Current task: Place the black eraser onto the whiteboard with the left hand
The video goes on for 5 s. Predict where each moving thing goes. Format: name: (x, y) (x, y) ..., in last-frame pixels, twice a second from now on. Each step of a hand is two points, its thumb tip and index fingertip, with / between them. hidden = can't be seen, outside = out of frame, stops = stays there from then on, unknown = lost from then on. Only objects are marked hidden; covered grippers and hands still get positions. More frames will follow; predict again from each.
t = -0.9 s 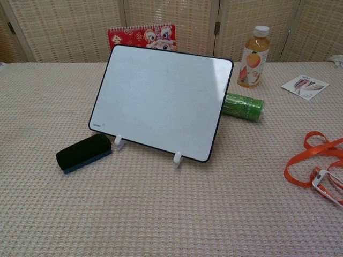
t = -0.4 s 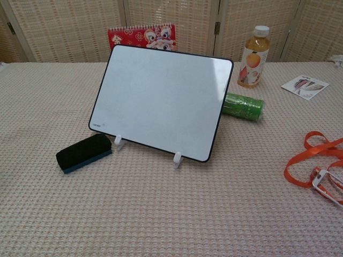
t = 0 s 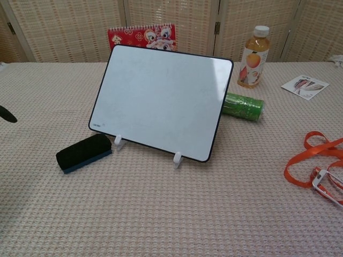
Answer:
black eraser with blue base: (84, 153) (84, 153) (84, 153) (83, 152) (82, 151) (80, 148) (80, 147) (82, 142) (65, 130) (75, 103) (115, 76)
left robot hand: (0, 175)/(16, 121) (62, 170)/(76, 123) (85, 166)/(95, 128) (80, 166)/(89, 131) (75, 164)/(83, 133) (74, 160)/(81, 132) (75, 159)/(81, 136) (74, 152)/(79, 131) (57, 141)/(61, 119) (68, 116)/(71, 91) (109, 92)/(106, 64)

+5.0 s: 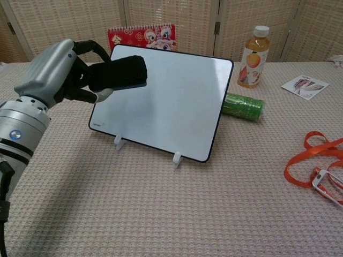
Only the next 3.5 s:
black eraser with blue base: (118, 74) (155, 83) (158, 91) (159, 96) (157, 97) (155, 102) stops
left robot hand: (112, 90)/(109, 63) (148, 99)/(148, 72) (152, 106)/(153, 81) (152, 111)/(154, 85) (152, 123)/(154, 85) (148, 122)/(152, 82) (142, 118)/(147, 76) (50, 134)/(61, 77)

